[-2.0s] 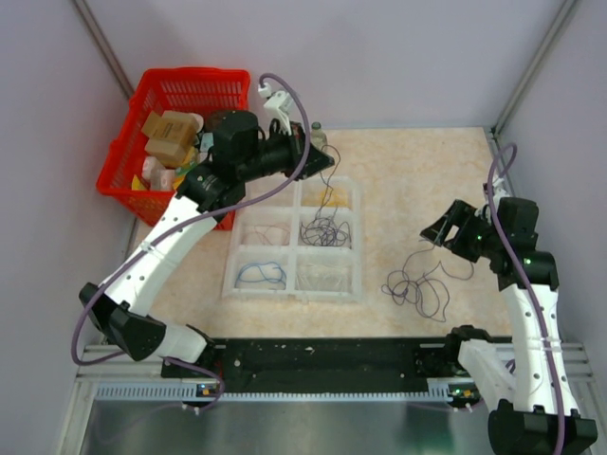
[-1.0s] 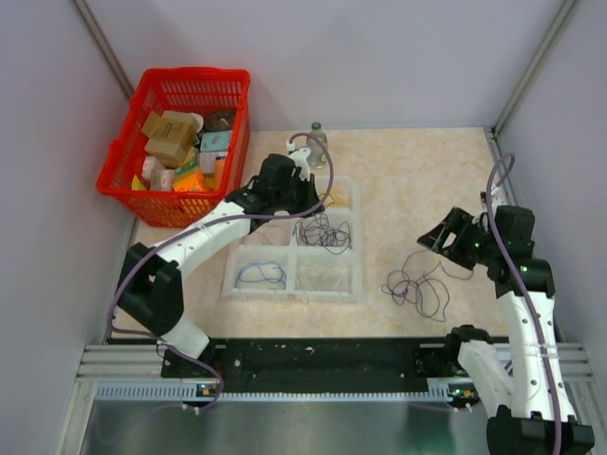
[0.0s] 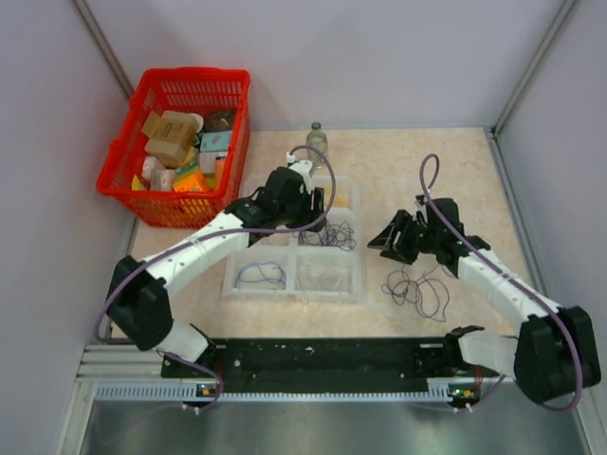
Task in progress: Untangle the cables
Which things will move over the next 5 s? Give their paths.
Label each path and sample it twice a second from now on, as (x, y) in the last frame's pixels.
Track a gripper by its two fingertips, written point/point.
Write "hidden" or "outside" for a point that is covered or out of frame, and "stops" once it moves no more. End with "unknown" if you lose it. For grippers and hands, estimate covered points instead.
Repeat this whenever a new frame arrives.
thin dark purple cable: (430, 289) (430, 289) (430, 289) (430, 289) (430, 289) (433, 257) (439, 211) (432, 189) (422, 194) (387, 201) (334, 169)
robot's left gripper: (306, 219)/(325, 223) (301, 214)/(320, 219) (296, 229)/(313, 233) (300, 229)/(317, 233) (321, 230)/(336, 236) (355, 252)/(368, 263) (379, 223)/(392, 237) (398, 183)/(412, 203) (431, 178)/(439, 187) (397, 161)/(397, 161) (359, 129)/(359, 129)
robot's right gripper: (369, 245)/(380, 253) (348, 237)/(354, 244) (333, 220)/(333, 220) (344, 225)/(356, 226) (419, 264)/(443, 278) (427, 265)/(428, 266) (482, 156)/(482, 156) (468, 127)/(468, 128) (453, 137)/(453, 137) (426, 181)/(436, 189) (418, 235)/(438, 243)

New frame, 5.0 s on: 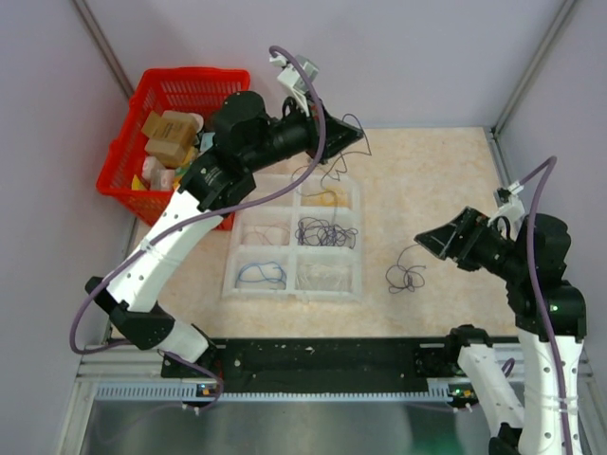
thin dark purple cable: (334, 169) (343, 180) (337, 180) (332, 199) (326, 216) (327, 229) stops
thin dark purple cable: (407, 271) (407, 271) (407, 271) (407, 271) (407, 271) (407, 271) (406, 271) (404, 270) (402, 269) (403, 259) (394, 255)
robot's left gripper: (360, 130)/(360, 130) (345, 122)/(345, 122) (350, 143)/(350, 143) (344, 150)/(344, 150) (320, 192)/(320, 192) (322, 222)/(322, 222) (309, 227)/(332, 227) (299, 225)/(320, 229) (344, 256)/(361, 266) (350, 254)/(368, 267) (371, 233)/(385, 257)
robot's right gripper: (418, 235)/(437, 243) (425, 237)/(447, 246) (424, 239)/(445, 249) (423, 240)/(444, 250) (419, 243)/(438, 254) (415, 253)/(433, 268) (408, 268)/(426, 286) (405, 268)/(421, 282) (400, 275)/(412, 283) (405, 265)/(405, 265) (393, 247)/(394, 248)

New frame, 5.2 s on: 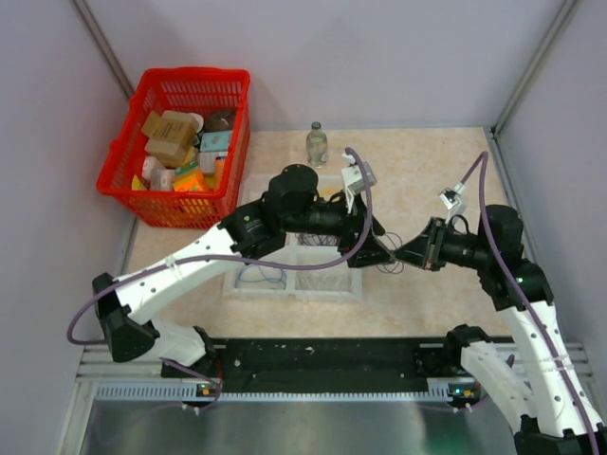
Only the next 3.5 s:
thin dark purple cable: (390, 254) (391, 255) (374, 237) (349, 204) (332, 219) (326, 223) (322, 226) (318, 229)
robot's left gripper: (385, 233)/(395, 258) (390, 258)/(393, 269) (376, 241)/(376, 241) (345, 198)/(345, 198) (333, 217)/(333, 217) (319, 240)/(321, 241) (313, 218)/(328, 220) (295, 194)/(313, 200)
robot's right gripper: (391, 254)/(391, 254) (393, 251)/(393, 251) (393, 243)/(406, 241) (421, 235)/(444, 243) (421, 236)/(445, 244) (417, 242)/(440, 250) (411, 246)/(434, 254) (416, 248)/(439, 256)

